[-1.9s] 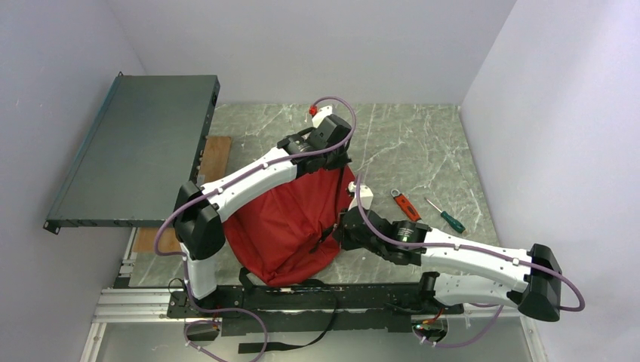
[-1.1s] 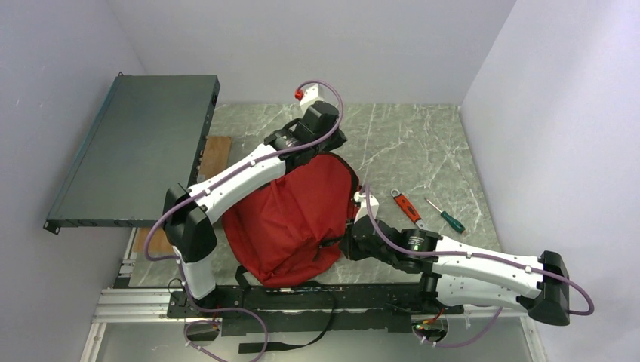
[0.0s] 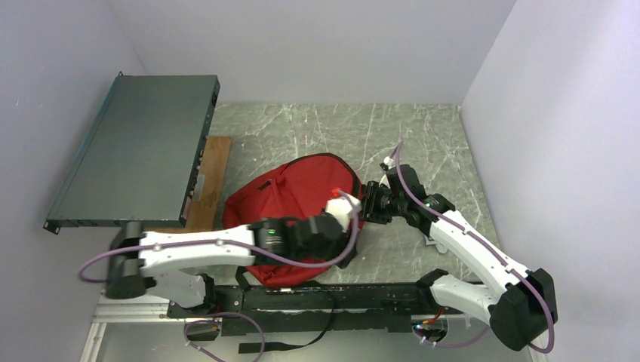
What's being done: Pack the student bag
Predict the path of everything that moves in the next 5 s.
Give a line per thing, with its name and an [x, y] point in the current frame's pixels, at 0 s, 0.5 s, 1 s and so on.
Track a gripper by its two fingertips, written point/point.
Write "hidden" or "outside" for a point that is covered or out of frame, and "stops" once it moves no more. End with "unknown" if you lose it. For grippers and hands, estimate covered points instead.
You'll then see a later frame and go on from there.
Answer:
red backpack: [293, 217] [293, 217] [293, 217] [293, 217] [294, 216] [294, 217] [294, 217] [301, 209] [328, 179] [362, 132] [368, 121]
robot's left gripper: [339, 239]/[355, 250] [344, 243]/[354, 249] [341, 240]/[346, 243] [339, 239]/[340, 239] [329, 251]/[329, 251] [309, 258]/[324, 269] [305, 233]/[328, 249] [310, 224]/[331, 241] [310, 215]/[330, 232] stops
robot's right gripper: [352, 214]/[360, 217] [353, 215]/[358, 216] [354, 215]/[357, 216] [355, 215]/[356, 215] [362, 209]/[363, 209] [359, 199]/[372, 201] [348, 182]/[363, 186] [346, 189]/[346, 189] [355, 113]/[355, 112] [365, 74]/[365, 74] [366, 90]/[366, 90]

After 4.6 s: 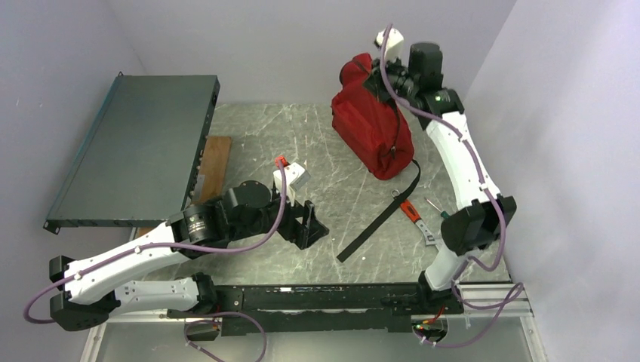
red backpack: [372, 119] [369, 120] [374, 114] [369, 118] [351, 135] [336, 145] [331, 152] [332, 139] [332, 120] [363, 117] [361, 116]
robot's left gripper: [308, 211]/[328, 228] [311, 212]/[331, 228] [316, 214]/[336, 230] [319, 214]/[337, 229] [320, 214]/[339, 229] [273, 188]/[295, 199] [240, 181]/[262, 191] [238, 182]/[260, 191] [231, 178]/[254, 185] [247, 179]/[270, 189] [259, 181]/[282, 192]
robot's right gripper: [363, 83]/[364, 83] [372, 84]/[374, 83] [383, 77]/[388, 75] [370, 83]/[398, 72] [371, 75]/[402, 63] [310, 161]/[332, 143] [291, 196]/[305, 171] [309, 136]/[310, 135] [333, 85]/[334, 85] [409, 91]/[410, 91] [398, 83]/[400, 83]

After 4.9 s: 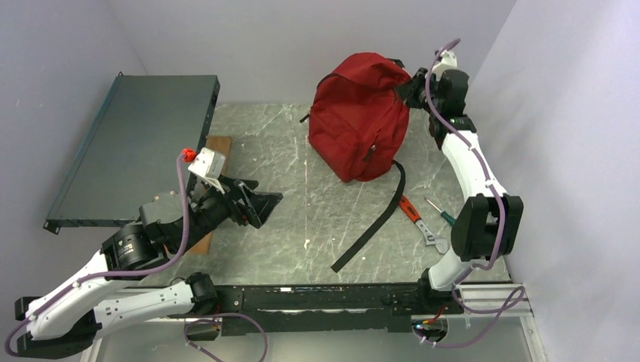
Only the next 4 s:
red backpack: [359, 117] [376, 109] [386, 113] [382, 119] [328, 125] [322, 119] [397, 137] [403, 148] [404, 152]
robot's left gripper: [258, 182]/[282, 192] [262, 182]/[285, 193] [270, 185]/[293, 197] [286, 189]/[309, 202] [257, 183]/[277, 195] [257, 183]/[278, 195] [282, 187]/[304, 200] [284, 189]/[304, 203] [273, 171]/[296, 188]
robot's right gripper: [398, 87]/[400, 88] [400, 67]/[402, 68] [432, 86]/[434, 87] [423, 109]/[425, 110] [295, 91]/[297, 92] [358, 88]/[359, 90] [447, 150]/[449, 151] [462, 146]/[481, 163] [426, 97]/[454, 107]

